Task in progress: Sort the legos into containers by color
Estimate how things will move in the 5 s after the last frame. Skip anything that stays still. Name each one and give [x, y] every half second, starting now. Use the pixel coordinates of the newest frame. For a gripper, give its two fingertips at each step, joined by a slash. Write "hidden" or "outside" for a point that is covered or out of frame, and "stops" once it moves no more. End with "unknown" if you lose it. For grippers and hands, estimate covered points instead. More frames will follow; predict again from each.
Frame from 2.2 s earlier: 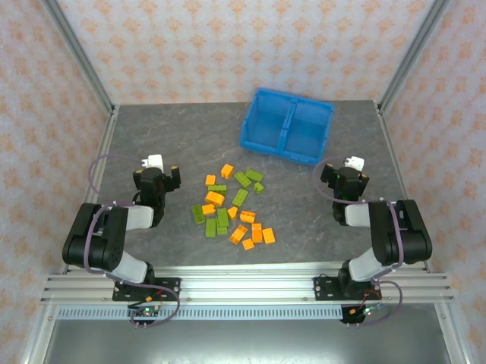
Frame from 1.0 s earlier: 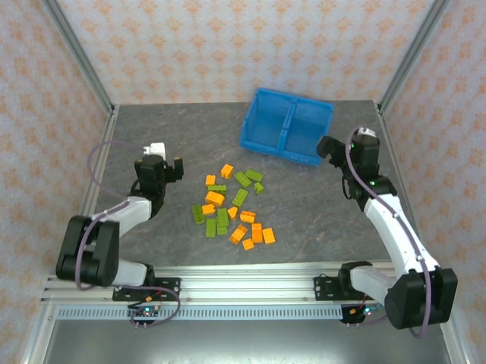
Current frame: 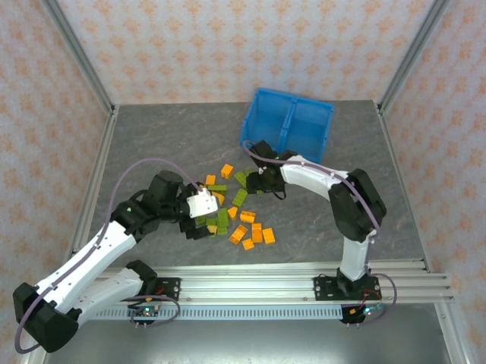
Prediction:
small green brick: [258, 187] hidden hidden hidden [301, 131] [298, 128] [298, 128] [298, 128] [298, 128] hidden hidden
long green brick: [240, 197] [240, 197] [240, 197] [240, 197] [240, 197] [240, 197] [240, 197] [241, 198] hidden hidden [299, 131]
robot's left gripper: [209, 196]/[215, 226] [209, 197]/[215, 227] [212, 184]/[223, 214] [222, 171]/[233, 202] [222, 176]/[232, 207] [222, 183]/[228, 215] [218, 191]/[222, 223] [217, 192]/[221, 224] [218, 195]/[220, 226] [215, 181]/[224, 213] [210, 172]/[225, 201]
robot's right gripper: [253, 189]/[271, 187] [256, 187]/[260, 187] [280, 143]/[284, 144] [305, 117]/[308, 118] [301, 114]/[311, 117] [264, 156]/[276, 157] [235, 188]/[256, 194] [237, 192]/[247, 196] [247, 188]/[253, 190] [299, 132]/[305, 135] [305, 115]/[310, 117]

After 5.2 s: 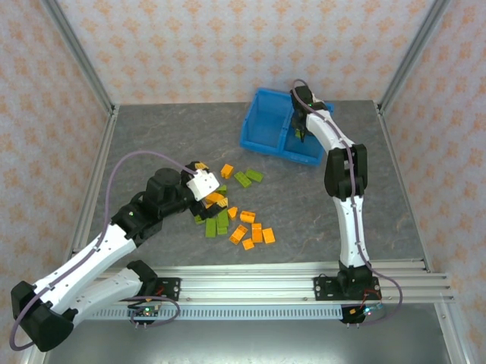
long green brick: [299, 131] [309, 148] stops
long green brick: [242, 179] [242, 179] [242, 179] [242, 180] [242, 180] hidden hidden [299, 127] [302, 134] [305, 138] [305, 138]
robot's left gripper: [209, 170]/[226, 198] [211, 173]/[226, 202] [216, 186]/[222, 219] [213, 189]/[219, 219] [212, 188]/[218, 218] [212, 187]/[219, 217] [212, 175]/[225, 206] [214, 176]/[227, 207] [214, 176]/[227, 207] [218, 184]/[225, 216] [220, 188]/[225, 220]
robot's right gripper: [301, 125]/[309, 128] [304, 116]/[316, 121] [249, 170]/[263, 167] [236, 179]/[249, 175] [234, 185]/[246, 180] [242, 183]/[248, 180] [278, 128]/[285, 129] [305, 118]/[311, 121] [302, 126]/[313, 130] [258, 146]/[274, 141] [250, 171]/[268, 163]

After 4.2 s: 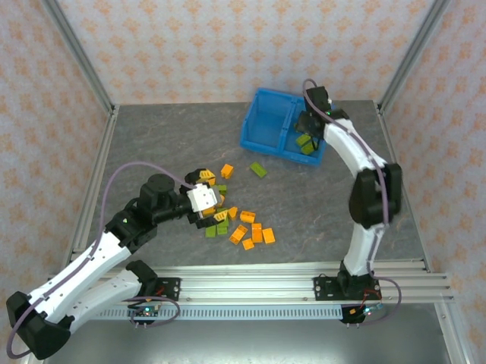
long green brick: [258, 169] [258, 169] [258, 169] hidden [263, 140] [303, 117] [299, 142] [298, 148] stops
robot's left gripper: [215, 178]/[226, 209] [220, 187]/[226, 219] [221, 189]/[226, 221] [219, 188]/[225, 219] [214, 178]/[224, 209] [215, 174]/[229, 205] [223, 179]/[234, 211] [216, 157]/[238, 175] [221, 169]/[244, 176] [221, 166]/[240, 172] [226, 171]/[234, 173]
robot's right gripper: [302, 125]/[314, 129] [252, 163]/[269, 156] [251, 171]/[266, 164] [254, 174]/[260, 170] [260, 145]/[267, 144] [305, 119]/[311, 121] [297, 132]/[308, 135] [295, 135]/[309, 139] [270, 184]/[292, 184] [275, 190]/[297, 189] [273, 191]/[296, 192]

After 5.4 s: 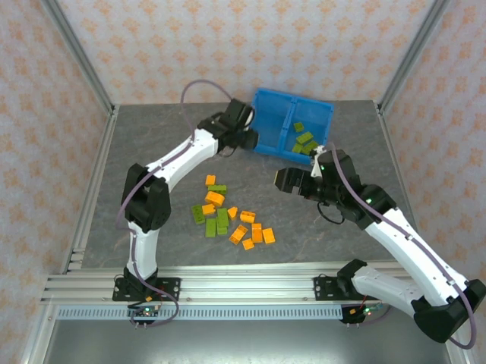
small square orange brick: [210, 180] [210, 180] [210, 180] [210, 180] [210, 180] [210, 180] hidden hidden hidden [274, 140] [274, 140]
robot's left gripper: [244, 139]/[252, 140] [262, 112]/[269, 113] [259, 125]/[270, 127] [249, 115]/[263, 117] [203, 166]/[219, 166] [205, 182]/[218, 183] [215, 172]/[223, 172] [261, 113]/[269, 113] [264, 128]/[274, 128] [261, 119]/[274, 120] [206, 178]/[228, 185]
robot's right gripper: [279, 178]/[302, 184] [287, 168]/[311, 176] [288, 170]/[312, 179] [289, 168]/[313, 177] [282, 170]/[307, 178] [283, 169]/[308, 177] [278, 168]/[302, 176] [285, 161]/[307, 170] [292, 164]/[315, 173] [292, 165]/[315, 174] [282, 166]/[306, 174]

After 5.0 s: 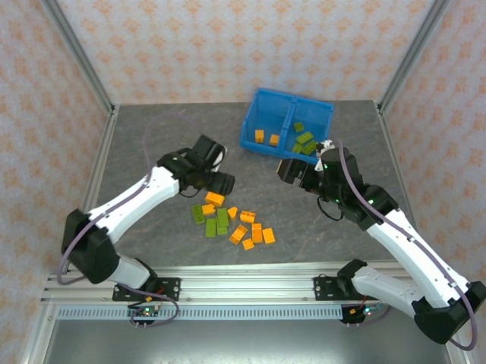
rounded orange brick: [214, 199] [214, 199] [213, 199] hidden hidden hidden hidden [270, 140] stops
robot's left gripper: [206, 177]/[228, 184] [202, 194]/[226, 203] [207, 195]/[221, 199] [207, 195]/[222, 200] [209, 189]/[224, 192] [246, 117]/[261, 120] [261, 115]/[276, 117] [259, 111]/[279, 113] [222, 109]/[248, 116] [197, 174]/[213, 204] [204, 191]/[213, 223]
robot's right gripper: [283, 166]/[306, 174] [284, 166]/[307, 174] [281, 169]/[305, 176] [269, 178]/[291, 184] [269, 177]/[291, 183] [281, 167]/[303, 174] [285, 165]/[306, 173] [284, 165]/[306, 173] [281, 184]/[305, 189] [270, 238]/[287, 236] [265, 243]/[280, 240]

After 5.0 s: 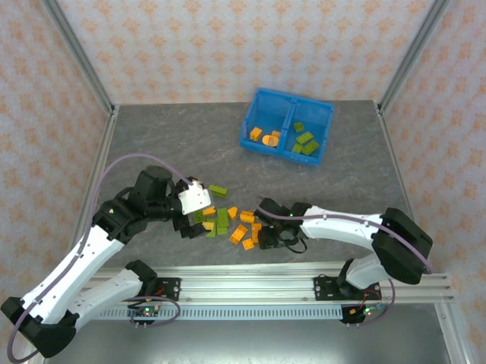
robot's left gripper: [204, 191]/[213, 223] [208, 191]/[216, 221] [217, 184]/[226, 214] [207, 164]/[227, 189] [204, 163]/[224, 188] [205, 165]/[224, 191] [218, 185]/[227, 215] [220, 192]/[226, 223] [220, 194]/[226, 224] [216, 182]/[227, 211] [200, 166]/[221, 189]
robot's right gripper: [265, 243]/[280, 240] [269, 239]/[276, 238] [264, 177]/[271, 178] [262, 115]/[268, 117] [260, 117]/[269, 120] [259, 107]/[272, 112] [256, 204]/[277, 205] [248, 233]/[269, 233] [256, 231]/[265, 232] [268, 154]/[276, 156] [265, 108]/[271, 110]

